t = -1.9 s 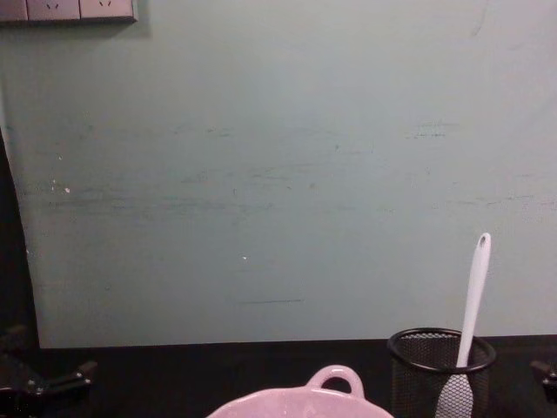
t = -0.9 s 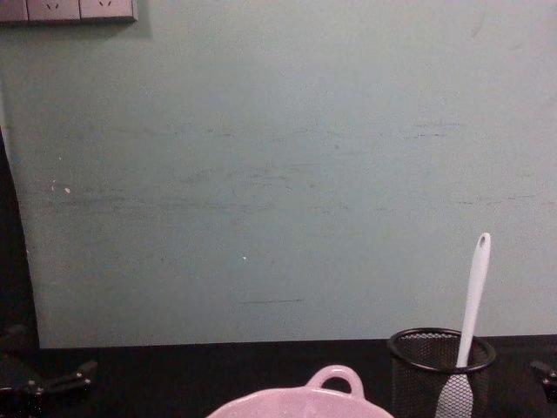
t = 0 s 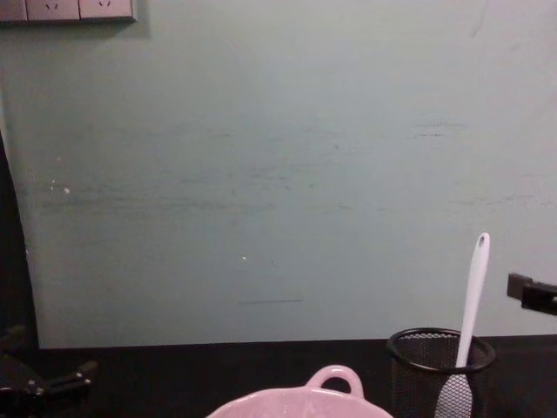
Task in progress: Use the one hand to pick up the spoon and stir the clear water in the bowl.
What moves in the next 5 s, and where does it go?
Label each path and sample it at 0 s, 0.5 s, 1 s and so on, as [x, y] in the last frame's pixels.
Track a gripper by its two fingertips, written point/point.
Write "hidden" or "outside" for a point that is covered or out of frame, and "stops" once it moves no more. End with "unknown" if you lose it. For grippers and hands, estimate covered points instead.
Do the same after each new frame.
white silicone spatula: [466, 344] [466, 344] [466, 344] [466, 344] [466, 344] [466, 344] [466, 344] [462, 343] [464, 332] [465, 273] [442, 200]
robot's right gripper: [514, 284]/outside [483, 263]/[540, 280] [465, 260]/[520, 280] [452, 258]/[507, 275] [441, 256]/[495, 274] [443, 256]/[495, 273] [453, 259]/[484, 269] [468, 263]/[476, 266] [470, 258]/[477, 260] [465, 191]/[473, 190] [449, 107]/[457, 107]

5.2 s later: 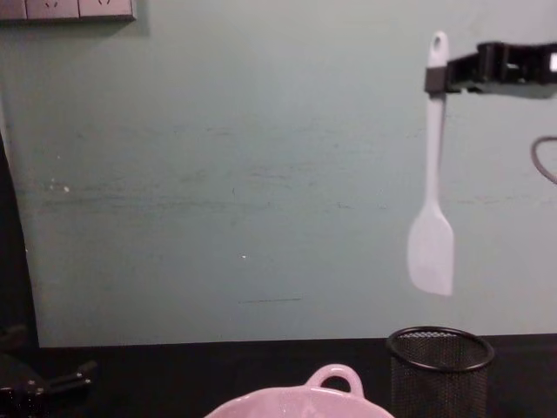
white silicone spatula: [433, 171] [371, 216] [309, 261] [278, 299] [268, 332] [269, 358] [310, 353] [298, 370] [274, 362] [261, 354] [286, 348]
robot's right gripper: [431, 79]/[439, 80] [327, 86]/[334, 88] [280, 164]/[287, 163] [268, 223]/[275, 221] [246, 267]/[253, 264] [260, 273]/[266, 270] [299, 269]/[305, 266] [288, 280]/[295, 276] [242, 285]/[249, 282] [254, 268]/[262, 266] [281, 263]/[288, 260]

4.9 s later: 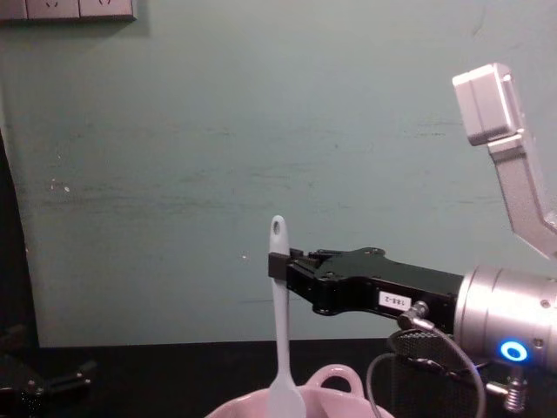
white silicone spatula: [283, 343] [298, 370] [299, 359] [300, 347] [301, 345] [302, 378] [261, 385] [278, 362] [305, 363] [314, 379] [280, 383]
robot's right gripper: [275, 262]/[282, 259] [290, 283]/[297, 279] [254, 293]/[262, 289] [254, 274]/[261, 271] [304, 259]/[312, 256] [304, 292]/[311, 288] [247, 299]/[255, 296] [262, 279]/[270, 276] [300, 273]/[307, 269] [302, 292]/[309, 289] [256, 301]/[264, 296]

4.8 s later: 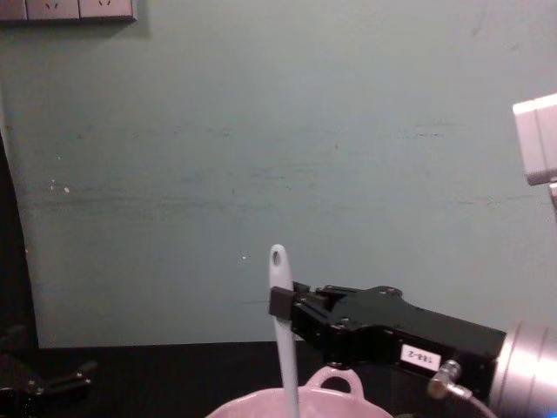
white silicone spatula: [290, 386] [265, 379] [303, 348] [319, 354] [284, 371] [261, 362] [290, 334] [317, 345] [282, 366] [261, 355] [282, 342]
robot's right gripper: [277, 298]/[284, 294] [244, 293]/[252, 289] [282, 258]/[289, 255] [310, 267]/[317, 264] [269, 289]/[277, 286] [237, 278]/[245, 275] [279, 254]/[287, 252] [312, 258]/[319, 255] [269, 282]/[277, 279] [229, 267]/[237, 264] [273, 254]/[281, 251]

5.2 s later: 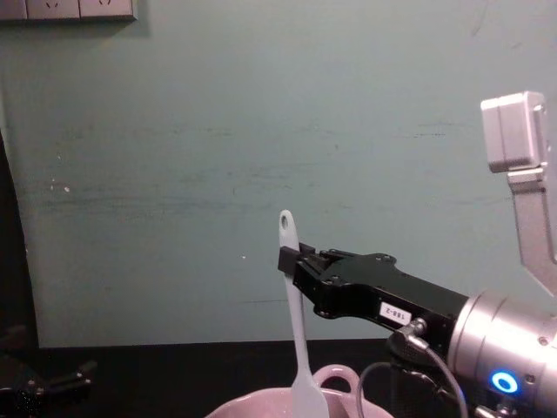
white silicone spatula: [299, 339] [296, 306] [334, 236] [389, 205] [444, 206] [440, 227] [444, 260] [452, 301] [458, 329] [458, 336] [458, 340]
robot's right gripper: [286, 256]/[293, 253] [285, 221]/[293, 219] [326, 145]/[334, 144] [381, 112]/[389, 111] [446, 124]/[455, 124] [448, 149]/[457, 149] [439, 174]/[447, 174] [455, 228]/[463, 229] [470, 246]/[478, 248] [472, 252]/[479, 254] [455, 245]/[488, 254]

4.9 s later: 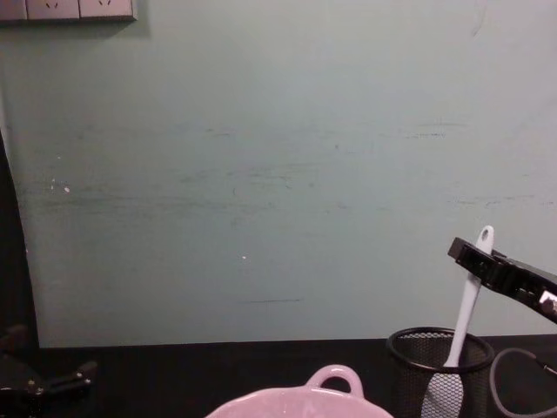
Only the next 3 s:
robot's right gripper: [458, 246]/[486, 254] [445, 242]/[498, 257] [457, 250]/[518, 262] [492, 278]/[555, 283] outside outside outside

